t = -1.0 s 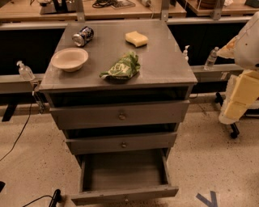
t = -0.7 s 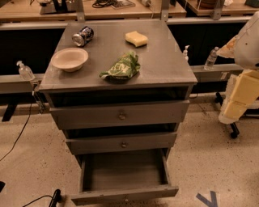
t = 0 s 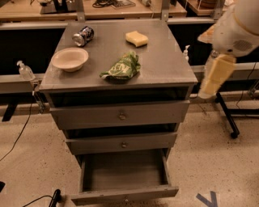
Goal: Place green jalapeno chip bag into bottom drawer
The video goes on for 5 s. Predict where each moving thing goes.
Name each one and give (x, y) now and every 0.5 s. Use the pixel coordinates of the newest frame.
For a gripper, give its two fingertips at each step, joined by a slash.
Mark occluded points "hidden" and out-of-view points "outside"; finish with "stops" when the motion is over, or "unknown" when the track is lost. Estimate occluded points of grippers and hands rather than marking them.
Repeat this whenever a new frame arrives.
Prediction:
green jalapeno chip bag: (123, 68) (123, 68) (123, 68) (123, 68) (123, 68) (122, 69) (119, 73) (126, 71) (139, 64) (146, 81) (147, 101)
robot gripper: (198, 39)/(205, 96) (173, 32)/(184, 82) (149, 34)/(163, 78) (139, 40)/(154, 82) (133, 43)/(148, 84) (126, 51)/(140, 84) (123, 61)/(131, 79) (132, 61)/(139, 73) (149, 53)/(153, 66) (154, 75)/(155, 86) (152, 98)/(153, 106)

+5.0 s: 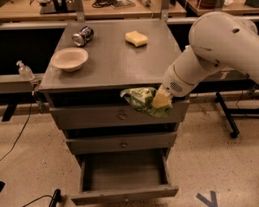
green jalapeno chip bag: (147, 101) (146, 102) (145, 115) (141, 135) (135, 147) (132, 152) (134, 154) (140, 156) (141, 160) (137, 163) (135, 166)
robot gripper: (152, 98)/(153, 106) (152, 99)/(152, 106) (151, 113)/(151, 119) (147, 136)/(146, 139) (140, 150)/(140, 152) (138, 155)/(137, 158) (139, 156)/(138, 159) (144, 160)/(144, 162) (145, 164)/(144, 166) (142, 166)/(141, 168) (140, 168)/(139, 170)

